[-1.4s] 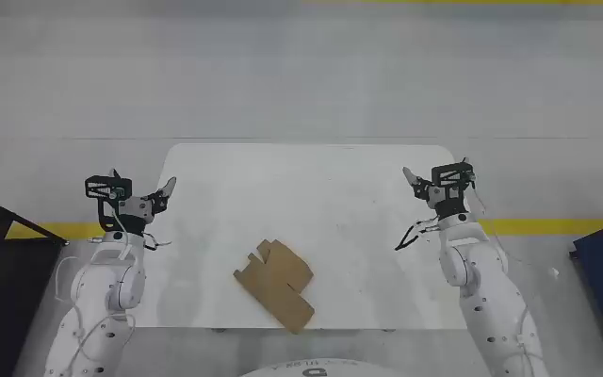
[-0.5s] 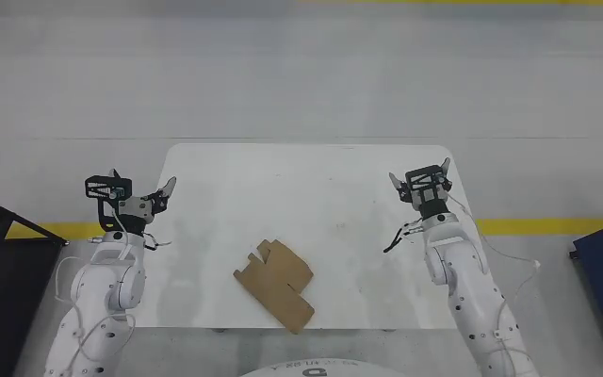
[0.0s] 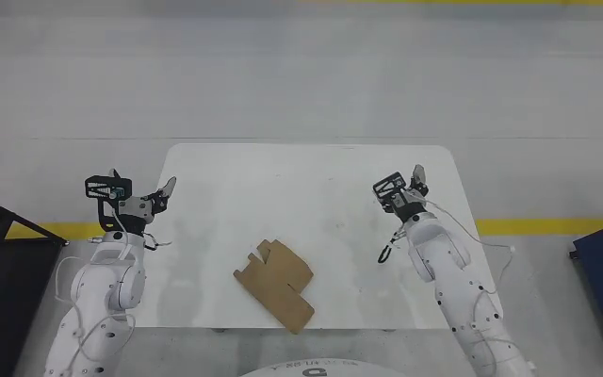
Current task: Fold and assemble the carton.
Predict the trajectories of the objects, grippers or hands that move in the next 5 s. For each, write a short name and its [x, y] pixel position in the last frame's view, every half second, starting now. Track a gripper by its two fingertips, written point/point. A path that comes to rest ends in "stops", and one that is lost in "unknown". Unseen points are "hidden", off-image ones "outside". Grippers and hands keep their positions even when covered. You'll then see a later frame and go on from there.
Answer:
brown cardboard carton: [277, 284] [277, 284] [277, 284] [277, 284] [277, 284] [277, 284] [277, 284] [271, 289] [263, 295] stops
robot's left gripper: [115, 172]/[180, 180] [115, 172]/[180, 180] [115, 172]/[180, 180] [115, 172]/[180, 180] [115, 172]/[180, 180] [115, 172]/[180, 180] [115, 172]/[180, 180] [115, 172]/[180, 180] [115, 172]/[180, 180] [115, 172]/[180, 180] [116, 212]/[173, 236]
robot's right gripper: [372, 193]/[419, 167] [364, 209]/[402, 178] [363, 215]/[398, 182] [354, 229]/[380, 190] [353, 235]/[376, 194] [319, 260]/[320, 212] [310, 261]/[309, 213] [298, 268]/[290, 220] [293, 280]/[279, 231] [302, 269]/[302, 219] [327, 264]/[335, 213]

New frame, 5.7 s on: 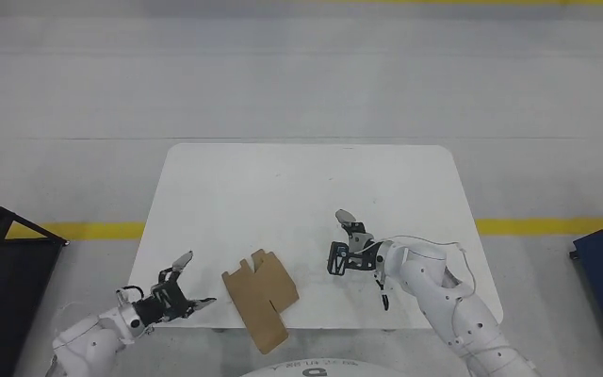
brown cardboard carton: [261, 297] [261, 297] [261, 297] [259, 288] [253, 265] [240, 237] [245, 216] [252, 205] [252, 205] [252, 205] [257, 203]
robot's left gripper: [190, 251]/[216, 302] [214, 278]/[222, 328] [234, 289]/[234, 323] [245, 293]/[243, 315] [240, 281]/[240, 282] [220, 242]/[221, 242] [245, 230]/[245, 231] [243, 222]/[243, 223] stops
robot's right gripper: [329, 262]/[338, 212] [328, 262]/[338, 212] [329, 262]/[338, 212] [328, 262]/[338, 212] [329, 262]/[338, 212] [329, 262]/[338, 212] [315, 255]/[326, 200] stops

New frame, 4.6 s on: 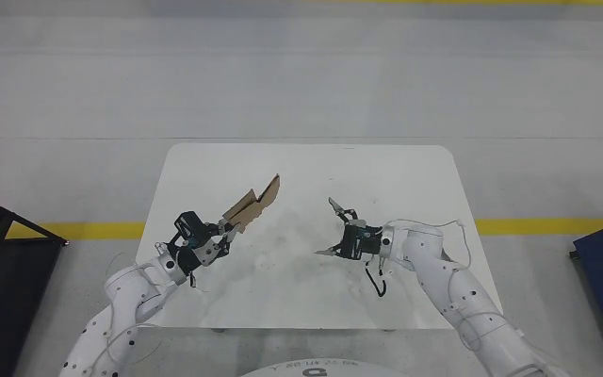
brown cardboard carton: [252, 205] [259, 202] [273, 207] [288, 215] [304, 222] [334, 174] [354, 145] [349, 139] [336, 139] [312, 154] [334, 152]
robot's left gripper: [243, 222]/[243, 223] [243, 220]/[243, 220] [282, 240]/[282, 240] [283, 245]/[284, 246] [283, 242]/[283, 243] [224, 199]/[248, 251] stops
robot's right gripper: [315, 255]/[326, 200] [315, 255]/[326, 200] [319, 245]/[325, 188] [314, 251]/[312, 205] [309, 234]/[309, 233] [349, 174]/[349, 173] [352, 168]/[352, 167] [353, 160]/[353, 160] [334, 159]/[334, 158] [325, 162]/[325, 162] [348, 157]/[349, 157]

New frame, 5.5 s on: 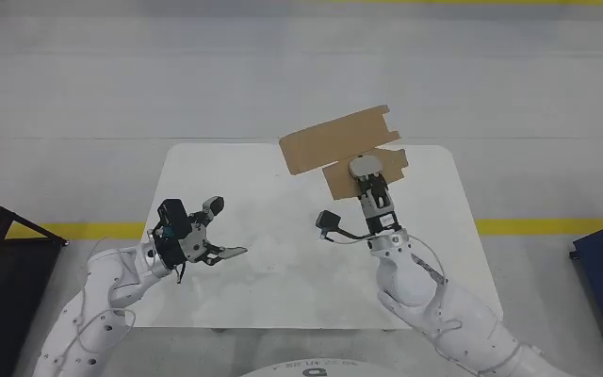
brown cardboard carton: [346, 150] [350, 138] [334, 136] [305, 142] [311, 146] [316, 148] [309, 161] [300, 182] [294, 202] [282, 218] [286, 223]
robot's left gripper: [223, 198]/[248, 254] [222, 198]/[248, 254] [223, 198]/[248, 254] [222, 198]/[248, 254] [223, 198]/[248, 254] [222, 198]/[248, 254] [222, 198]/[248, 254] [222, 198]/[248, 254] [218, 187]/[246, 247] [235, 184]/[256, 250] [262, 195]/[271, 232]
robot's right gripper: [358, 156]/[358, 156] [359, 140]/[359, 140] [359, 140]/[359, 140] [313, 150]/[313, 150] [322, 153]/[322, 153] [330, 150]/[330, 149] [323, 160]/[323, 160] [314, 179]/[315, 178] [309, 208]/[309, 208] [303, 221]/[303, 220] [301, 225]/[301, 224]

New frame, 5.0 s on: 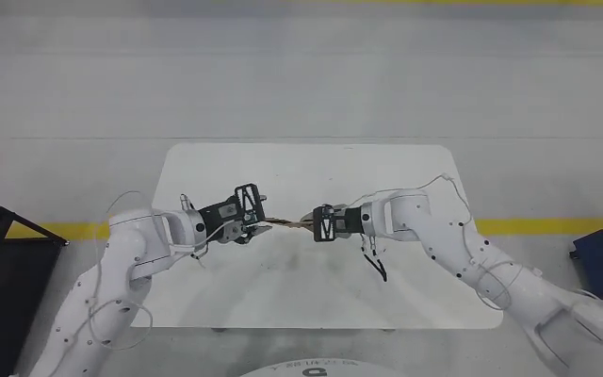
brown cardboard carton: [286, 223] [279, 211] [271, 198] [263, 186] [265, 180] [268, 175] [270, 170] [273, 167] [279, 171] [292, 186] [288, 198]
robot's left gripper: [262, 195]/[271, 232] [269, 211]/[270, 212] [241, 182]/[241, 182] [237, 186]/[238, 186] [225, 162]/[225, 162] [230, 165]/[230, 165] [235, 178]/[235, 178] [237, 179]/[236, 179] [236, 177]/[211, 180] [195, 154]/[186, 179] [244, 165]/[241, 178]
robot's right gripper: [301, 225]/[301, 224] [301, 219]/[301, 218] [345, 197]/[360, 139] [343, 202]/[354, 145] [345, 190]/[347, 143] [324, 189]/[330, 148] [303, 186]/[300, 155] [297, 167]/[297, 166] [310, 160]/[310, 160] [316, 183]/[316, 182] [314, 197]/[314, 196]

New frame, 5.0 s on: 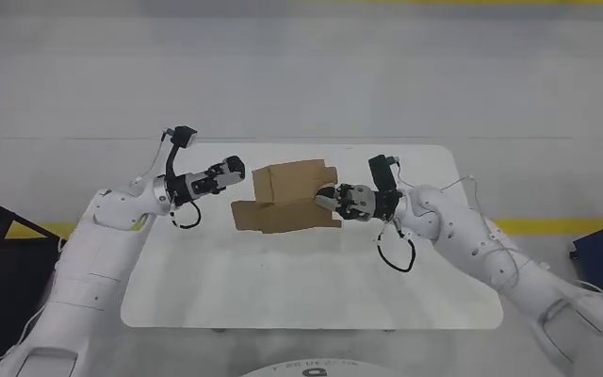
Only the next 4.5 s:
brown cardboard carton: [288, 198] [291, 199] [290, 195] [287, 193] [288, 200] [277, 171] [276, 153] [289, 160] [280, 176] [275, 184]
robot's left gripper: [244, 165]/[241, 178] [266, 179]/[263, 188] [274, 187]/[274, 187] [268, 176]/[268, 176] [276, 190]/[276, 191] [249, 151]/[249, 151] [258, 149]/[258, 149] [267, 161]/[267, 161] [260, 166]/[260, 166] [260, 175]/[260, 175]
robot's right gripper: [314, 197]/[314, 196] [316, 199]/[316, 198] [317, 198]/[317, 197] [324, 205]/[322, 175] [332, 198]/[330, 154] [317, 208]/[315, 176] [302, 214]/[300, 182] [307, 211]/[303, 166] [327, 198]/[328, 151] [314, 198]/[316, 167]

